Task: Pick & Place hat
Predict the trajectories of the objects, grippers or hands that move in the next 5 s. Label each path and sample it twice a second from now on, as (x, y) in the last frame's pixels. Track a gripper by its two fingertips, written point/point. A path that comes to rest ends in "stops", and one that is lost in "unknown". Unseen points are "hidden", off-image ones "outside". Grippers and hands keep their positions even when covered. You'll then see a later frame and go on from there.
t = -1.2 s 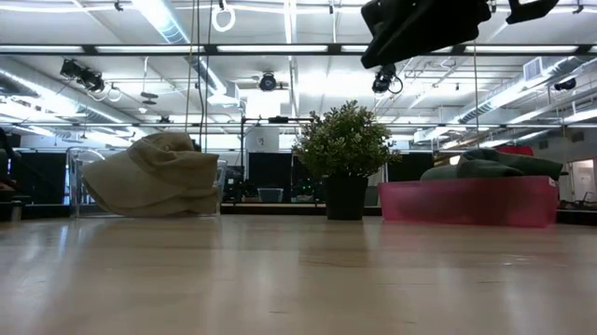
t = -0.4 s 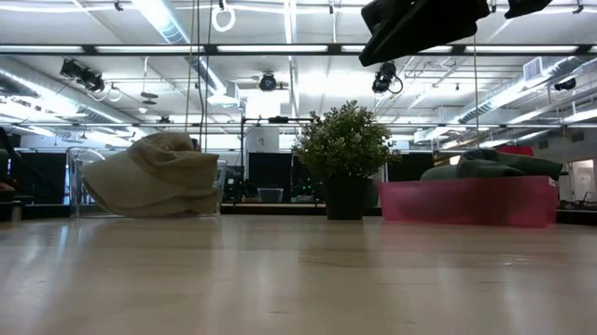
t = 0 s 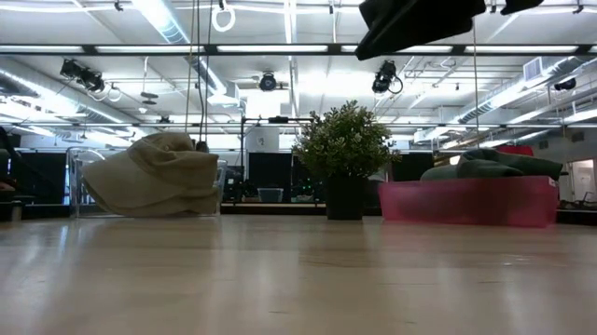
dark green hat: hidden (98, 209) (182, 198) (257, 184) (300, 178) (383, 148) (454, 124) (489, 117) (498, 149) (500, 166) (501, 165)
robot's left gripper: outside (72, 195)/(72, 195) (231, 171)/(230, 171) (263, 155)/(263, 155) (274, 148)/(274, 148) (275, 143)/(282, 145) stops
robot's right gripper: (374, 52)/(360, 55) outside (273, 94)/(268, 100) (287, 152)/(284, 153) (289, 160)/(289, 160) (351, 152)/(351, 152) (451, 67)/(450, 67) (477, 87)/(477, 87) (473, 147)/(472, 146) (486, 166)/(482, 161) (468, 131)/(466, 119)

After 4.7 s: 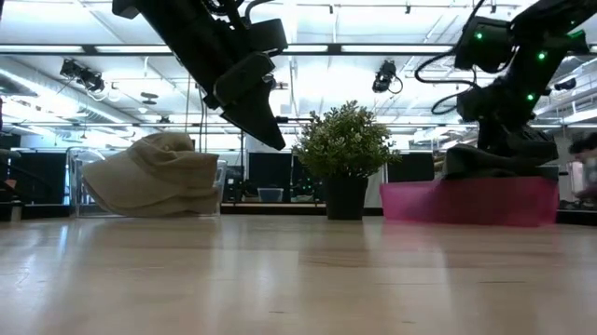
robot's left gripper: (274, 143)/(282, 146) (274, 144)/(282, 146) (274, 144)/(282, 146) (274, 144)/(282, 146) (274, 144)/(281, 146) (244, 83)/(252, 80) (196, 60)/(199, 53) (172, 74)/(166, 61) (164, 80)/(155, 69) (165, 91)/(156, 82) (162, 88)/(150, 79)
robot's right gripper: (485, 162)/(478, 153) (434, 107)/(436, 105) (441, 156)/(441, 156) (460, 143)/(460, 143) (483, 156)/(483, 156) (456, 111)/(456, 111) (454, 47)/(454, 47) (470, 51)/(470, 51) (485, 77)/(485, 77) (489, 68)/(489, 69) (489, 71)/(489, 71)

